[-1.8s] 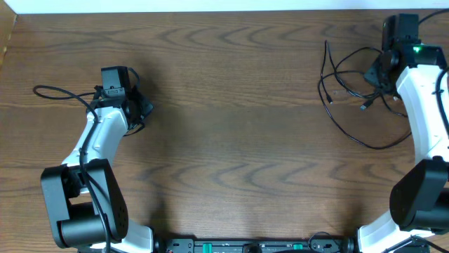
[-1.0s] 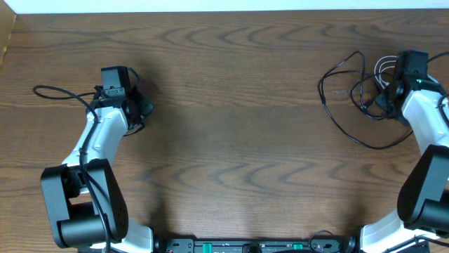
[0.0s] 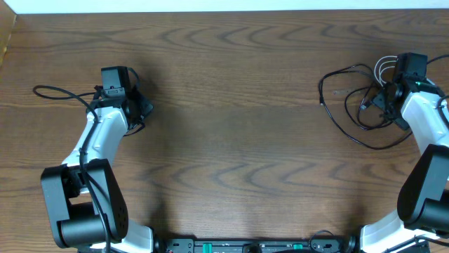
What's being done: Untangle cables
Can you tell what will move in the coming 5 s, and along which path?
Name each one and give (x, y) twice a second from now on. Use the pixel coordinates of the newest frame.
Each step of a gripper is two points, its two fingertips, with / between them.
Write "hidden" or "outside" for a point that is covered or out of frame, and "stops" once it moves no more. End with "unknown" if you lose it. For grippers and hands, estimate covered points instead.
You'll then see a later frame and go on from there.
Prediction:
long black cable: (367, 105) (367, 105) (367, 105) (367, 105) (367, 105) (367, 105) (369, 106) (373, 109) stops
black cable with blue plug: (370, 108) (371, 109) (371, 110) (371, 110) (371, 110) (372, 111) (377, 110) (387, 106) (382, 115) (382, 117) (385, 126)
robot's right gripper: (383, 101)/(404, 118) (376, 97)/(402, 120) (385, 55)/(413, 75) (370, 73)/(388, 81) (384, 82)/(408, 94) (368, 77)/(383, 84) (381, 87)/(381, 87) (415, 74)/(415, 74) (408, 76)/(427, 89) (396, 88)/(396, 88) (380, 112)/(380, 112)

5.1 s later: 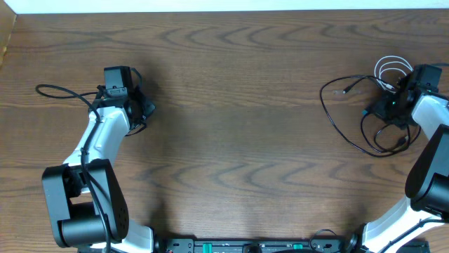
robot's left gripper: (138, 113)/(143, 109) (150, 108)/(156, 104) (157, 107)/(165, 103) (149, 111)/(173, 100) (147, 112)/(175, 99) (147, 112)/(175, 99) (145, 107)/(173, 94) (134, 109)/(164, 95) (133, 121)/(163, 109) (136, 139)/(165, 128) (138, 153)/(166, 143)
robot's right gripper: (378, 111)/(378, 111) (344, 88)/(348, 90) (296, 100)/(304, 100) (271, 102)/(302, 98) (269, 99)/(300, 99) stops

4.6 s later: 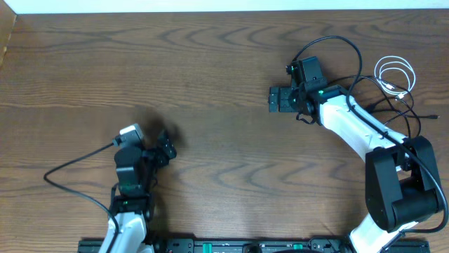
robot's left gripper: (137, 143)/(165, 132) (138, 155)/(167, 145) (131, 152)/(162, 144) (130, 144)/(165, 141) (132, 145)/(166, 142) (135, 148)/(168, 144) stops
robot's right gripper: (270, 99)/(300, 99) (270, 99)/(300, 99) (270, 99)/(300, 100) (270, 99)/(300, 100) (270, 99)/(300, 100) (270, 99)/(300, 100) (270, 99)/(300, 100) (270, 100)/(300, 100) (297, 79)/(336, 79) (328, 94)/(372, 92) (336, 113)/(376, 110)

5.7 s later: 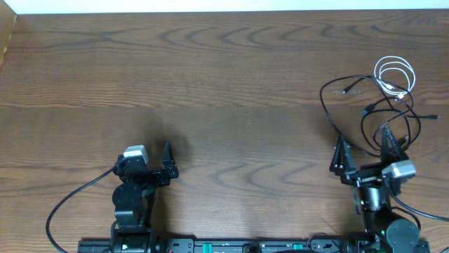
robot's right gripper: (339, 136)/(379, 128) (329, 143)/(369, 138) stops

